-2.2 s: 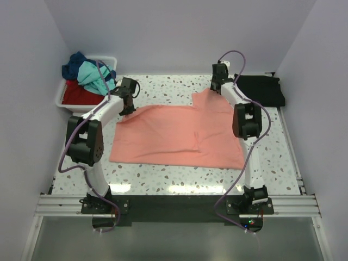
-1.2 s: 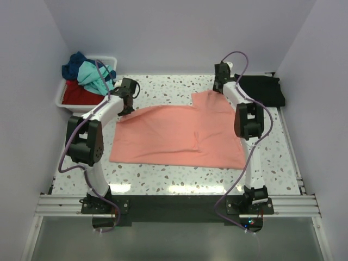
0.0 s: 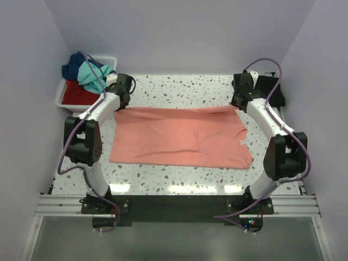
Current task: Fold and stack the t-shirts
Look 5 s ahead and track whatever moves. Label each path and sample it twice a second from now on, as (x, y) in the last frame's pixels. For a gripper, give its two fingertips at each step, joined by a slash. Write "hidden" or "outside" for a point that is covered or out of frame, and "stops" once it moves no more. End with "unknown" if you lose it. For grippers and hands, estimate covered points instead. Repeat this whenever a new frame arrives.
salmon pink t-shirt: (182, 137) (182, 140) (182, 142) stops
robot's left gripper: (115, 108)/(115, 108) (116, 111)/(116, 111) (117, 114)/(117, 114) (115, 124)/(115, 124) (113, 130)/(115, 129) (110, 132)/(114, 130) (111, 136)/(113, 135) (121, 132)/(123, 131) stops
robot's right gripper: (240, 103)/(240, 103) (246, 114)/(246, 114) (247, 120)/(247, 120) (244, 125)/(244, 125) (243, 131)/(243, 131) (243, 135)/(243, 135) (243, 135)/(243, 135) (242, 139)/(244, 140) (236, 139)/(240, 140) (221, 129)/(226, 130) (213, 123)/(217, 124)

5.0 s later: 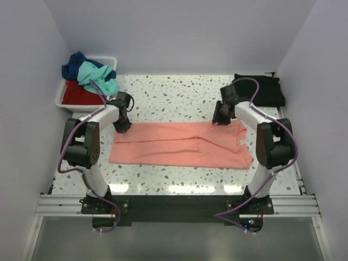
salmon pink t-shirt: (182, 144) (182, 144) (182, 144) (182, 144) (181, 147) (181, 148) (181, 148) (181, 148) (181, 139) (175, 128) (171, 123)
robot's left gripper: (123, 132)/(125, 131) (123, 132)/(125, 131) (123, 132)/(125, 131) (123, 133)/(125, 132) (123, 133)/(125, 132) (123, 132)/(125, 131) (124, 130)/(128, 129) (122, 127)/(128, 126) (121, 129)/(128, 127) (122, 131)/(129, 130) (128, 141)/(135, 140)
robot's right gripper: (213, 123)/(217, 124) (210, 128)/(214, 129) (213, 132)/(213, 132) (210, 141)/(210, 141) (205, 155)/(205, 155) (207, 149)/(212, 150) (219, 146)/(224, 147) (220, 145)/(225, 147) (219, 133)/(224, 134) (208, 108)/(213, 109) (198, 96)/(204, 98)

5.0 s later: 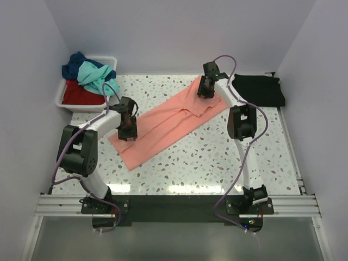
salmon pink t-shirt: (171, 123) (170, 122) (170, 123) (171, 124) (174, 127) (178, 129) stops
robot's left gripper: (128, 140)/(135, 140) (133, 151)/(140, 151) (137, 161)/(144, 161) (141, 166)/(149, 167) (153, 174)/(159, 177) (170, 173)/(176, 177) (170, 168)/(176, 172) (150, 129)/(159, 130) (146, 118)/(154, 118) (147, 121)/(155, 121) (144, 122)/(152, 122)
robot's right gripper: (199, 97)/(204, 98) (193, 92)/(199, 94) (190, 91)/(197, 93) (187, 80)/(198, 82) (190, 57)/(203, 59) (194, 69)/(208, 71) (195, 81)/(208, 82) (193, 106)/(208, 105) (177, 144)/(191, 140) (172, 155)/(185, 151) (170, 162)/(183, 157)

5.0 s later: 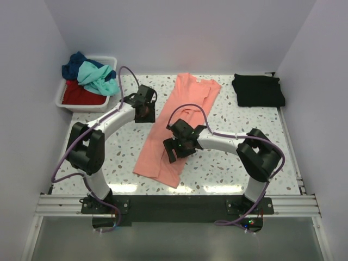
salmon pink t-shirt: (178, 129) (184, 135) (186, 136) (186, 136) (185, 136) (182, 134) (180, 132) stops
robot's left gripper: (144, 122)/(152, 122) (144, 122)/(152, 122) (156, 114)/(164, 114) (179, 98)/(187, 99) (184, 102)/(192, 103) (175, 99)/(183, 100) (168, 97)/(176, 97) (162, 94)/(173, 95) (146, 117)/(159, 117) (147, 150)/(159, 149) (152, 172)/(162, 172)
robot's right gripper: (170, 162)/(183, 157) (183, 168)/(196, 162) (192, 168)/(206, 164) (200, 146)/(215, 147) (201, 143)/(216, 144) (202, 142)/(217, 144) (201, 143)/(216, 144) (199, 139)/(214, 140) (204, 143)/(217, 143) (206, 167)/(218, 167) (200, 173)/(210, 173)

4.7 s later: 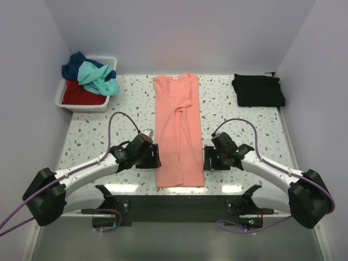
salmon pink t-shirt: (178, 131) (178, 131) (178, 131) (178, 131) (178, 131) (178, 130) (178, 122) (178, 115) (178, 110) stops
robot's left gripper: (149, 165)/(160, 165) (154, 178)/(163, 178) (156, 182)/(165, 182) (162, 184)/(164, 184) (160, 184)/(160, 184) (158, 183)/(159, 183) (158, 166)/(158, 166) (157, 143)/(157, 143) (158, 119)/(159, 119) (158, 112)/(160, 111) (152, 103)/(159, 102)
robot's right gripper: (204, 169)/(215, 169) (199, 177)/(207, 177) (197, 183)/(205, 182) (199, 183)/(199, 183) (202, 183)/(202, 183) (202, 181)/(202, 181) (200, 164)/(200, 164) (200, 138)/(200, 138) (193, 118)/(193, 118) (192, 108)/(195, 108) (195, 110)/(198, 109)

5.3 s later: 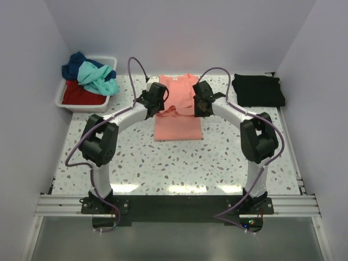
robot's left gripper: (151, 106)/(159, 105) (153, 116)/(161, 116) (156, 113)/(163, 113) (155, 104)/(161, 103) (154, 93)/(161, 92) (146, 115)/(157, 115) (141, 137)/(152, 135) (147, 135)/(156, 132) (152, 136)/(159, 133) (156, 138)/(158, 137) (158, 139)/(158, 139)
robot's right gripper: (197, 116)/(201, 116) (194, 120)/(197, 119) (189, 115)/(192, 115) (189, 103)/(191, 103) (194, 95)/(197, 95) (198, 114)/(208, 114) (197, 138)/(206, 137) (194, 135)/(202, 135) (195, 137)/(201, 137) (195, 136)/(199, 136) (196, 136)/(196, 136)

